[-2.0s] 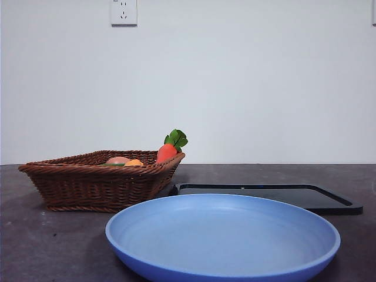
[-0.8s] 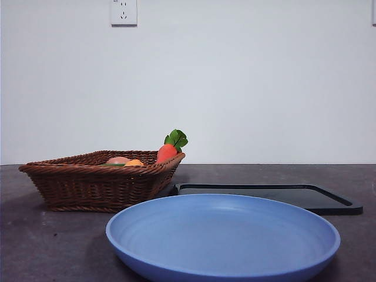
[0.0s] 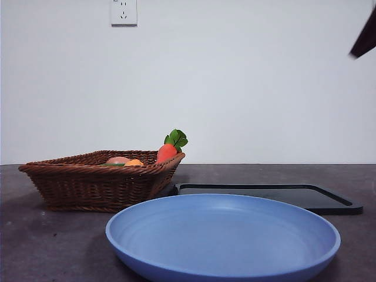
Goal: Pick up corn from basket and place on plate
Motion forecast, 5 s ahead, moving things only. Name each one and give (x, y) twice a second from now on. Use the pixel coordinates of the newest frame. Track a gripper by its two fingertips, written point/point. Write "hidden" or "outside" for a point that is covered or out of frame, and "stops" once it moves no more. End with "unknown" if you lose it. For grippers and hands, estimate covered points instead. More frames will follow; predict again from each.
blue plate: (223, 240) (223, 240) (223, 240) (236, 220) (273, 135) (294, 106) (293, 108) (291, 118) (268, 180) (252, 174) (252, 175)
orange-yellow corn cob: (127, 173) (127, 173) (127, 173) (127, 173) (127, 173) (127, 173) (126, 170) (120, 154) (159, 86) (215, 132) (231, 157)
left gripper: outside outside outside outside (47, 93)/(88, 63) (105, 145)/(147, 132) (105, 170)/(147, 166) (104, 152)/(135, 150) (141, 88)/(172, 80) (195, 133)/(229, 127) (202, 154)/(240, 145)
right gripper: (352, 56)/(375, 76) (289, 184)/(321, 204) (298, 226)/(311, 230) (307, 205)/(320, 210) (347, 118)/(357, 126) (369, 92)/(375, 101) (368, 94)/(375, 103) (365, 103)/(375, 112) (335, 169)/(345, 176) (317, 176)/(324, 181) (317, 176)/(324, 181)

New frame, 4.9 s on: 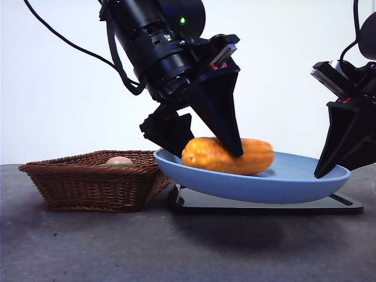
blue plate: (252, 175) (252, 173) (248, 168) (248, 177) (250, 185) stops
orange-yellow corn cob: (227, 157) (244, 157) (253, 159) (259, 172) (260, 181) stops
left gripper: (200, 161)/(239, 155) (207, 122)/(239, 100) (191, 51)/(218, 31) (183, 17)/(209, 0) (182, 16)/(208, 0) (173, 23)/(197, 0) (168, 23)/(189, 1) (181, 11)/(202, 0) outside outside outside
right gripper: (317, 176)/(324, 182) (315, 173)/(321, 179) (304, 164)/(310, 169) (300, 170)/(307, 175) (306, 152)/(320, 159) (322, 85)/(342, 95) (339, 75)/(359, 90) (351, 87)/(375, 103) stops

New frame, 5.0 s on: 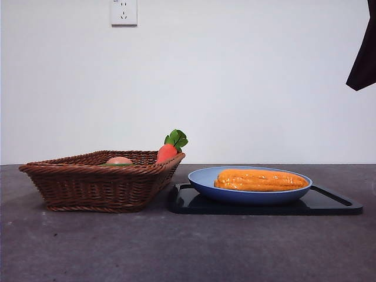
right gripper: (351, 88)/(375, 103) (351, 88)/(375, 103) (358, 73)/(375, 89) outside outside outside outside outside outside outside outside

